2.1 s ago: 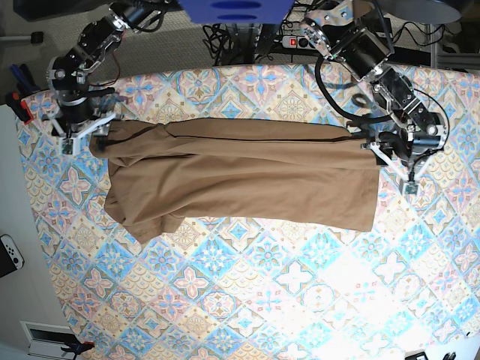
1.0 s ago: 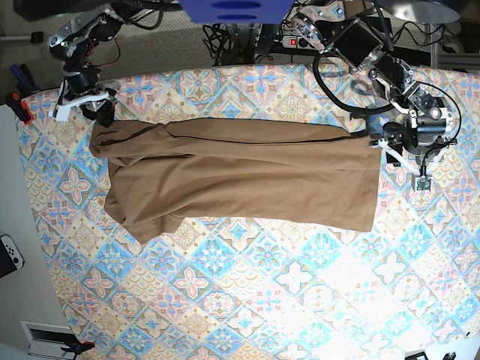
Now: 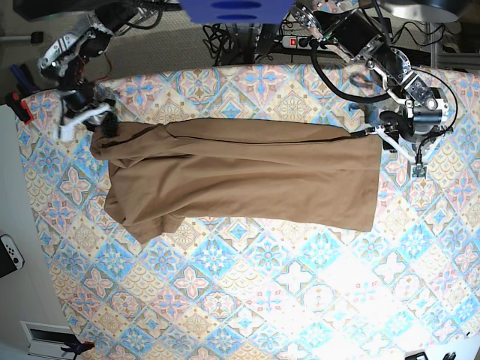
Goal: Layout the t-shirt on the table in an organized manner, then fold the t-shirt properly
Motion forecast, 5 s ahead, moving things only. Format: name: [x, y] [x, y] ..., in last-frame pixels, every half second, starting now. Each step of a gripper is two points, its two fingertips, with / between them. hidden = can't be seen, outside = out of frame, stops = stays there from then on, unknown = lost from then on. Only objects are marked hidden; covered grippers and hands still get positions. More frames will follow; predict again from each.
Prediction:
brown t-shirt: [235, 173] [235, 173] [235, 173] [235, 173] [235, 173] [235, 173] [235, 173] [233, 171] [229, 167] [225, 165] [225, 165]
robot's left gripper: [413, 155]/[395, 155] [409, 150]/[390, 150] [397, 152]/[380, 153] [397, 147]/[382, 150] [379, 147]/[363, 149] [376, 150]/[360, 151] [365, 153]/[360, 153] [368, 146]/[367, 146] [381, 122]/[381, 122] [387, 119]/[387, 119] [396, 125]/[377, 125]
robot's right gripper: [121, 123]/[108, 118] [127, 125]/[113, 121] [126, 125]/[113, 121] [126, 125]/[112, 121] [120, 121]/[106, 117] [125, 124]/[110, 121] [128, 123]/[120, 120] [123, 108]/[122, 107] [105, 100]/[104, 100] [97, 99]/[96, 99] [98, 99]/[97, 99]

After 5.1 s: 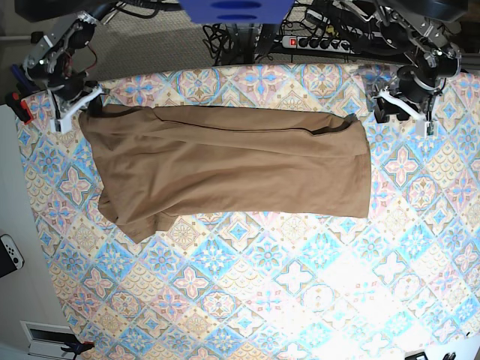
brown t-shirt: [225, 165] [225, 165] [225, 165] [225, 164] [229, 158] [233, 156] [229, 156] stops
robot's left gripper: [398, 126]/[380, 127] [369, 131]/[355, 135] [370, 148]/[356, 151] [360, 151]/[359, 151] [377, 126]/[375, 126] [384, 134]/[383, 134] [387, 134]/[381, 134] [402, 141]/[384, 142] [406, 153]/[387, 153] [393, 190]/[373, 186] [393, 186]/[374, 182]
robot's right gripper: [101, 101]/[100, 101] [110, 104]/[109, 104] [110, 104]/[109, 104] [107, 104]/[106, 104] [104, 102]/[103, 102] [95, 109]/[94, 109] [95, 106]/[93, 106] [83, 117]/[69, 115] [74, 106]/[60, 104] [90, 168]/[74, 169] [116, 202]/[101, 207]

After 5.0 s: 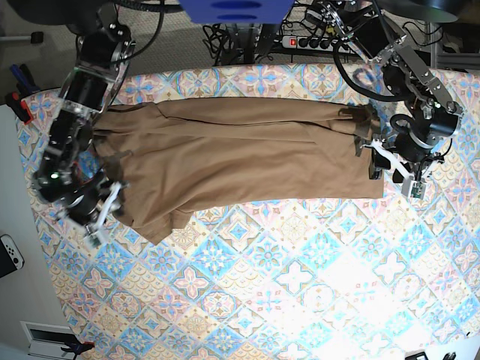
robot's right gripper: [116, 202]/[101, 207] [143, 191]/[130, 195] [129, 194]/[128, 195] [115, 163]/[113, 163] [117, 143]/[111, 146] [94, 179]/[82, 182] [127, 207]/[116, 210] [118, 206]/[109, 208] [115, 205]/[106, 207] [116, 193]/[106, 197] [130, 186]/[121, 189]

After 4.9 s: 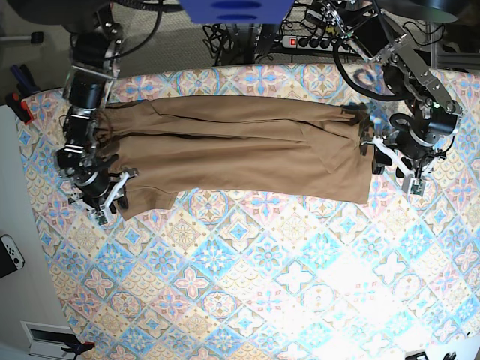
robot's right gripper: [127, 186]/[117, 189] [125, 185]/[125, 185] [120, 178]/[120, 178] [110, 170]/[91, 178] [114, 176]/[93, 177] [89, 185]/[69, 185] [105, 184]/[85, 186] [107, 196]/[86, 199] [96, 191]/[75, 192] [117, 206]/[95, 213] [130, 191]/[109, 199]

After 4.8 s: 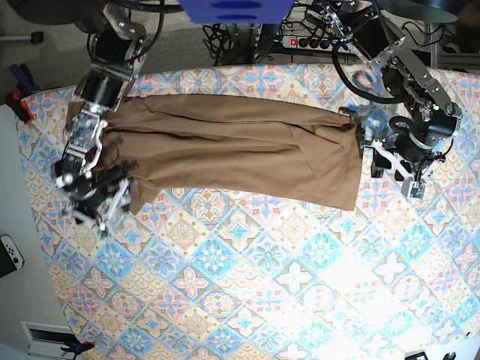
brown t-shirt: [220, 147] [220, 147] [220, 147] [220, 147] [220, 147] [220, 147] [220, 147] [208, 149] [200, 151] stops
robot's left gripper: [396, 184]/[375, 180] [395, 183]/[375, 180] [395, 183]/[375, 180] [392, 212]/[376, 211] [370, 210]/[353, 208] [352, 211]/[336, 210] [342, 207]/[342, 207] [358, 210]/[357, 210] [356, 209]/[356, 209] [361, 236]/[341, 233] [325, 230]/[311, 227]
robot's right gripper: [118, 196]/[97, 203] [139, 182]/[119, 189] [133, 185]/[132, 185] [133, 184]/[132, 184] [126, 179]/[126, 180] [127, 179]/[126, 179] [117, 180]/[117, 180] [110, 193]/[109, 193] [91, 201]/[90, 201] stops

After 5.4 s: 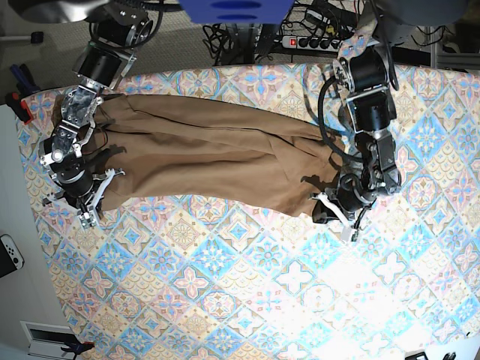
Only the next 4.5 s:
brown t-shirt: [197, 152] [196, 155] [196, 157] [190, 157] [193, 150] [198, 142] [194, 139] [191, 135] [191, 131] [191, 130]
robot's left gripper: [321, 217]/[321, 217] [331, 219]/[331, 219] [337, 229]/[336, 229] [339, 213]/[338, 213] [346, 196]/[345, 196] [351, 197]/[350, 196] [351, 196]/[351, 195] [351, 192]/[350, 192] [350, 182]/[349, 182] [348, 164]/[347, 164]
robot's right gripper: [89, 200]/[88, 200] [89, 201]/[88, 201] [93, 211]/[92, 211] [80, 209]/[79, 209] [96, 175]/[95, 175] [75, 152]/[74, 152] [84, 133]/[84, 133] [83, 116]/[82, 116] [74, 114]/[73, 114] [76, 113]/[75, 112]

